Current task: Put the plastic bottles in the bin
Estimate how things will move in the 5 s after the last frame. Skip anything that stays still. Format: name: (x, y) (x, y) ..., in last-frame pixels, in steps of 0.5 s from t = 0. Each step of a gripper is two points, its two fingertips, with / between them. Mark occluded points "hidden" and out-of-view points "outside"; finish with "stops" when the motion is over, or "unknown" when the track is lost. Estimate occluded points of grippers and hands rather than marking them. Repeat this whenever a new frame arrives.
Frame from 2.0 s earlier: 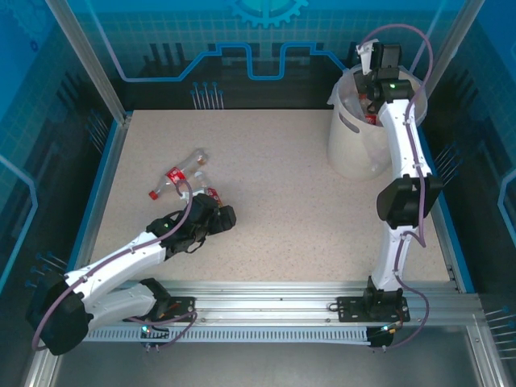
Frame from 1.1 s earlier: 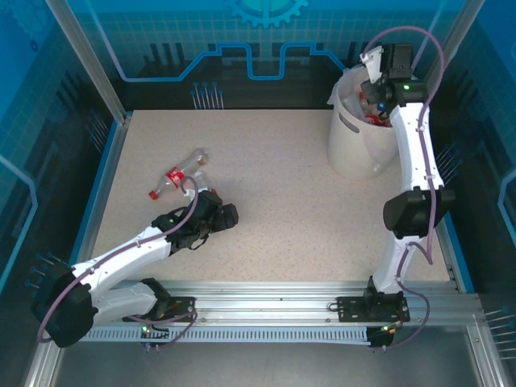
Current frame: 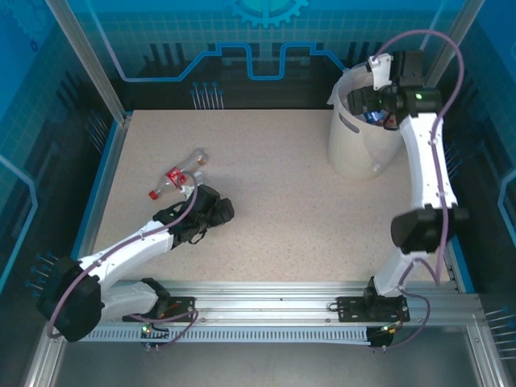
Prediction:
white-capped Qoo bottle: (211, 196) (210, 198) (212, 196) (232, 180) (257, 182) (269, 184) (271, 172) (349, 94) hidden (391, 85) hidden
robot's left gripper: (199, 217)/(226, 208) (203, 216)/(227, 208) (211, 214)/(226, 209) (227, 202)/(241, 200) (251, 203)/(263, 207) (261, 205)/(272, 212) (255, 202)/(275, 213) (246, 209)/(267, 218) (248, 213)/(269, 222) (246, 211)/(266, 220) (243, 213)/(264, 222)
robot's right gripper: (354, 100)/(387, 91) (339, 127)/(369, 123) (330, 149)/(356, 147) (299, 172)/(320, 169) (267, 177)/(284, 176) (263, 172)/(272, 173) (266, 158)/(276, 158) (340, 73)/(362, 66) (364, 69)/(382, 58) (372, 82)/(386, 70) (370, 85)/(392, 68)

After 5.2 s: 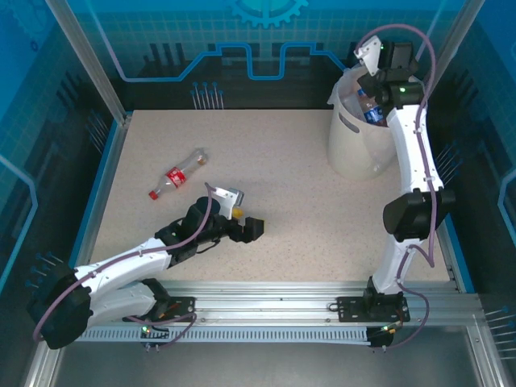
red-capped cola bottle: (180, 173) (180, 173) (180, 173) (180, 173) (180, 173) (183, 174) (191, 173) (206, 169) (221, 166) (239, 172) (256, 178)
robot's left gripper: (243, 213)/(264, 222) (240, 213)/(262, 222) (235, 213)/(257, 219) (184, 205)/(207, 191) (158, 184)/(182, 169) (169, 173)/(195, 174) (176, 183)/(193, 186) (182, 179)/(197, 182) (223, 175)/(234, 176) (262, 184)/(270, 185) (269, 188)/(276, 190)
robot's right gripper: (372, 78)/(400, 59) (384, 69)/(403, 62) (376, 90)/(391, 88) (374, 80)/(399, 77) (346, 123)/(370, 117) (341, 160)/(362, 156) (340, 171)/(361, 168) (338, 174)/(359, 172) (308, 176)/(324, 174) (273, 176)/(285, 173) (266, 169)/(275, 168)

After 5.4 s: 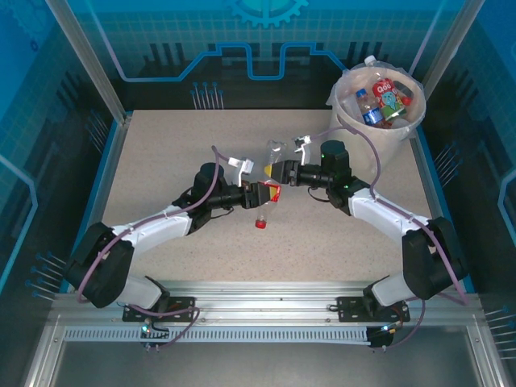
red-capped cola bottle: (270, 182) (288, 146) (338, 85) (358, 80) (368, 91) (373, 100) (373, 107) (369, 110) (365, 112) stops
robot's left gripper: (268, 190)/(275, 192) (249, 189)/(267, 193) (235, 200)/(256, 202) (234, 201)/(255, 202) (231, 202)/(252, 203) (230, 203)/(252, 204) (231, 206)/(253, 206) (229, 206)/(252, 206) (229, 206)/(252, 207) (216, 196)/(242, 197) (166, 191)/(195, 184)
robot's right gripper: (267, 169)/(273, 169) (280, 142)/(288, 140) (329, 78)/(343, 72) (348, 70)/(360, 62) (370, 80)/(382, 72) (359, 96)/(382, 82) (366, 83)/(385, 77) (354, 94)/(375, 88) (350, 96)/(374, 89) (367, 90)/(397, 84) (338, 179)/(364, 173)

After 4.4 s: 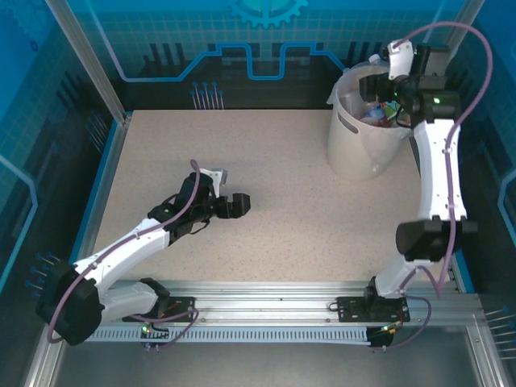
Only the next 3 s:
robot's left gripper: (223, 199)/(247, 200) (176, 187)/(205, 182) (148, 197)/(176, 188) (152, 189)/(180, 184) (165, 183)/(192, 181) stops
robot's right gripper: (365, 83)/(393, 77) (340, 162)/(367, 154) (335, 199)/(364, 195) (340, 191)/(368, 190) (341, 183)/(369, 183) (337, 178)/(365, 176) (335, 179)/(363, 176)

